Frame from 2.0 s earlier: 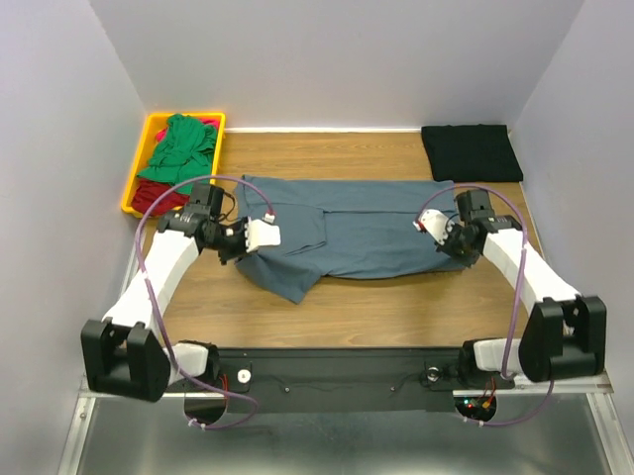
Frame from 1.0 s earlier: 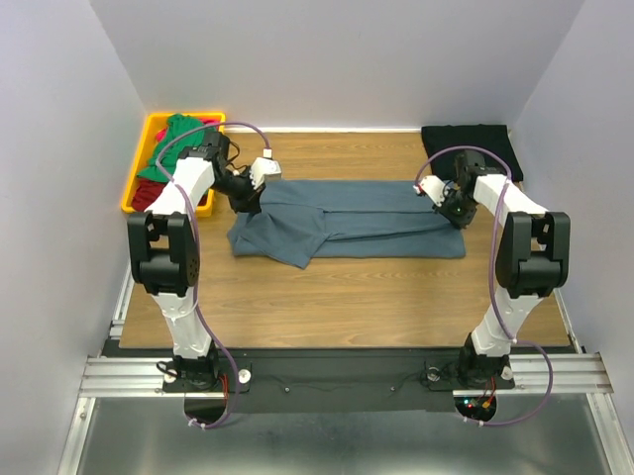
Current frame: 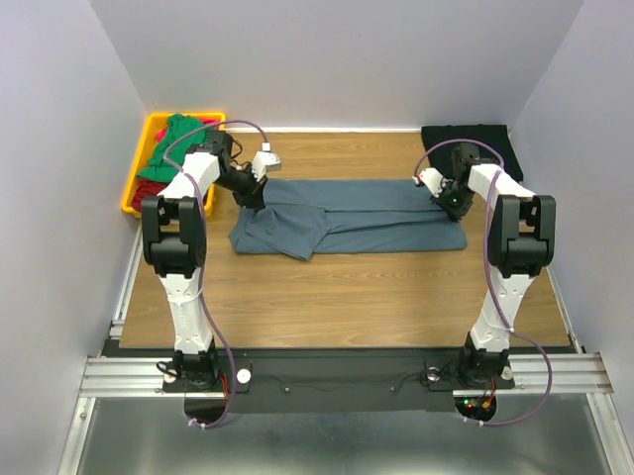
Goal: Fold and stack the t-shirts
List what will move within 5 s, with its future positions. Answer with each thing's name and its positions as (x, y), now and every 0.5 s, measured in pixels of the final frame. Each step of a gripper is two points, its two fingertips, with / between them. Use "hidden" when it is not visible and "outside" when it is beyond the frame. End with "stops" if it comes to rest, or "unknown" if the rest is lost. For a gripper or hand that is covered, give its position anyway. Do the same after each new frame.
blue-grey t-shirt: (347, 217) (347, 215) (347, 215) (349, 221) (351, 228) (347, 242) stops
robot's left gripper: (265, 208)/(265, 208) (261, 199)/(262, 199) (249, 196)/(257, 205) (243, 226)/(252, 231) (242, 244)/(242, 244) (238, 269)/(242, 273) (229, 240)/(236, 242) (226, 246)/(235, 247) stops
robot's right gripper: (453, 220)/(453, 220) (452, 217)/(454, 214) (451, 207)/(462, 195) (425, 228)/(433, 222) (435, 245)/(442, 240) (441, 260)/(449, 253) (337, 256)/(339, 246) (300, 288)/(301, 275) (306, 282)/(306, 277) (304, 279)/(304, 273) (301, 276)/(301, 270)

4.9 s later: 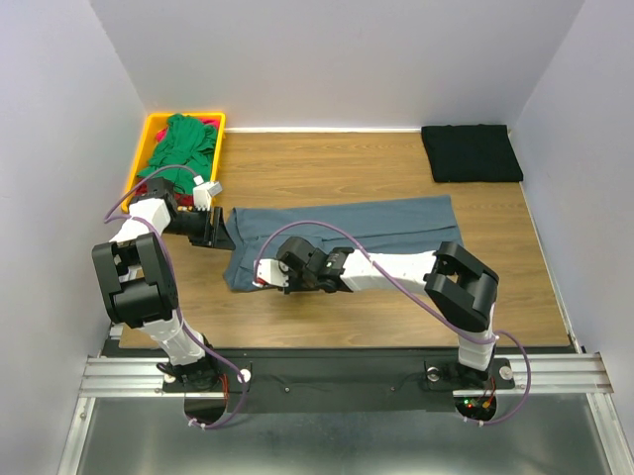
robot's left gripper: (226, 245)/(235, 246) (226, 245)/(235, 247) (231, 246)/(239, 247) (249, 258)/(256, 260) (231, 238)/(236, 251) (265, 252)/(263, 266) (278, 261)/(274, 272) (280, 257)/(280, 257) (274, 244)/(274, 244) (270, 204)/(270, 204) (270, 208)/(270, 208)
robot's right gripper: (303, 278)/(303, 271) (298, 271)/(298, 271) (304, 247)/(304, 247) (305, 240)/(305, 240) (313, 229)/(313, 229) (314, 232)/(314, 232) (314, 227)/(314, 227) (314, 227)/(314, 227) (318, 224)/(318, 224) (316, 203)/(316, 203) (319, 212)/(319, 211)

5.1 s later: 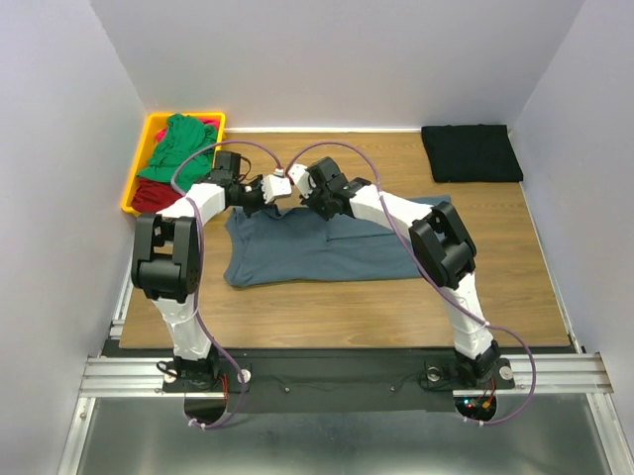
blue-grey t-shirt: (347, 242) (347, 242) (347, 242) (347, 242) (347, 242) (353, 243) (351, 243) (348, 241) (337, 236) (337, 236) (330, 230)
robot's left gripper: (271, 205)/(271, 205) (268, 204)/(268, 204) (277, 238)/(277, 238) (272, 240)/(273, 247) (275, 249)/(277, 251) (282, 212)/(283, 213) (285, 178)/(288, 180) (286, 210)/(287, 210) (294, 175)/(295, 176) (295, 185)/(296, 186) (303, 179)/(304, 179)
robot's right gripper: (320, 211)/(321, 211) (324, 220)/(333, 207) (348, 201)/(367, 184) (407, 209)/(421, 199) (417, 231)/(427, 224) (419, 266)/(427, 259) (407, 262)/(413, 256) (401, 277)/(403, 275) (365, 287)/(371, 283) (361, 277)/(366, 274) (350, 274)/(355, 272)

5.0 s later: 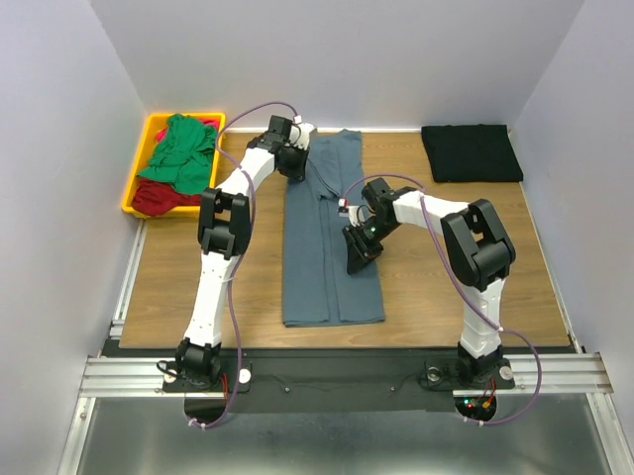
blue-grey t-shirt: (330, 230) (330, 227) (330, 227) (330, 227) (330, 227) (330, 227) (330, 227) (330, 230) (330, 227) (330, 210) (329, 205)
robot's left gripper: (303, 178)/(304, 178) (304, 175)/(308, 176) (286, 168)/(291, 175) (272, 258)/(275, 268) (280, 295)/(276, 317) (297, 316)/(290, 332) (299, 311)/(296, 321) (302, 316)/(302, 316) (301, 305)/(301, 305) (298, 249)/(298, 249) (295, 213)/(295, 213)
robot's right gripper: (350, 273)/(354, 271) (343, 266)/(354, 262) (370, 270)/(374, 262) (369, 306)/(372, 297) (380, 316)/(380, 292) (376, 323)/(371, 303) (369, 306)/(368, 302) (372, 310)/(372, 310) (370, 292)/(370, 292) (369, 247)/(369, 247) (363, 214)/(363, 214)

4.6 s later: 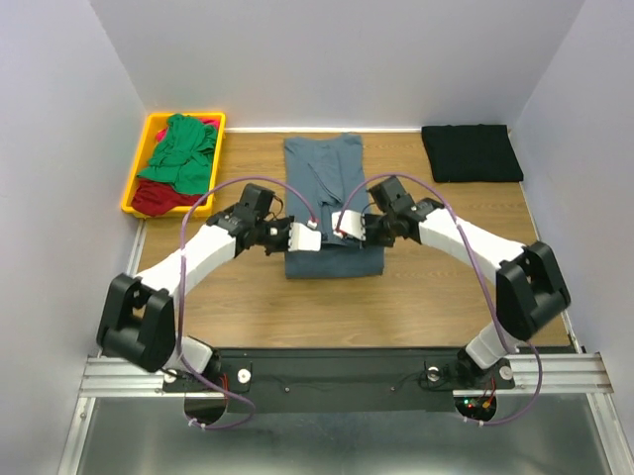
blue-grey t-shirt: (330, 208) (329, 204) (328, 201) (328, 200) (328, 200) (328, 200) (328, 200) (329, 203) (335, 236) (340, 260) (340, 267)
robot's left gripper: (298, 243)/(298, 243) (295, 210)/(295, 210) (292, 201)/(292, 208) (284, 197)/(287, 207) (291, 227)/(295, 237) (293, 256)/(293, 271) (295, 251)/(295, 263) (294, 260)/(294, 260) (298, 282)/(298, 282) (296, 293)/(296, 293) (299, 234)/(299, 234)
robot's right gripper: (368, 240)/(368, 240) (362, 212)/(362, 212) (359, 207)/(360, 194) (369, 205)/(370, 200) (363, 235)/(365, 230) (369, 262)/(372, 252) (370, 259)/(372, 249) (375, 255)/(375, 255) (388, 275)/(388, 275) (397, 278)/(397, 278) (391, 243)/(391, 243)

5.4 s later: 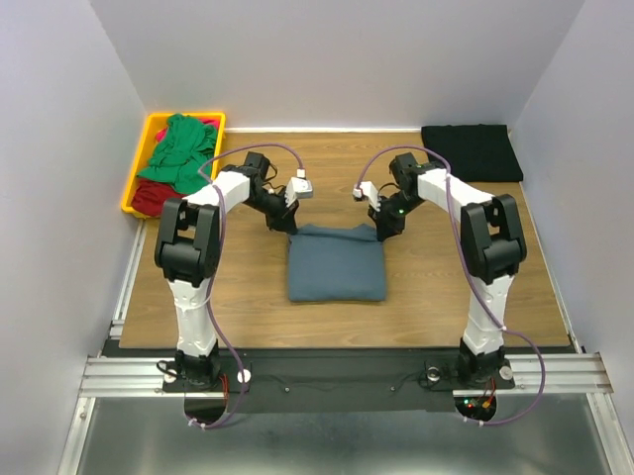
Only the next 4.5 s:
blue-grey t-shirt: (337, 264) (334, 273) (332, 271) (329, 269) (329, 266) (332, 253) (335, 240) (337, 234) stops
robot's left gripper: (297, 231)/(297, 231) (297, 243)/(297, 243) (296, 241)/(296, 241) (275, 213)/(279, 217) (306, 243)/(308, 243) (302, 211)/(304, 211) (329, 241)/(331, 241) (310, 243)/(312, 242) (316, 261)/(318, 261) (299, 245)/(303, 246)
robot's right gripper: (379, 239)/(379, 239) (378, 252)/(378, 252) (379, 247)/(380, 244) (379, 211)/(384, 207) (352, 248)/(356, 249) (353, 207)/(358, 209) (343, 242)/(349, 244) (350, 239)/(355, 241) (349, 271)/(353, 273) (361, 255)/(366, 257)

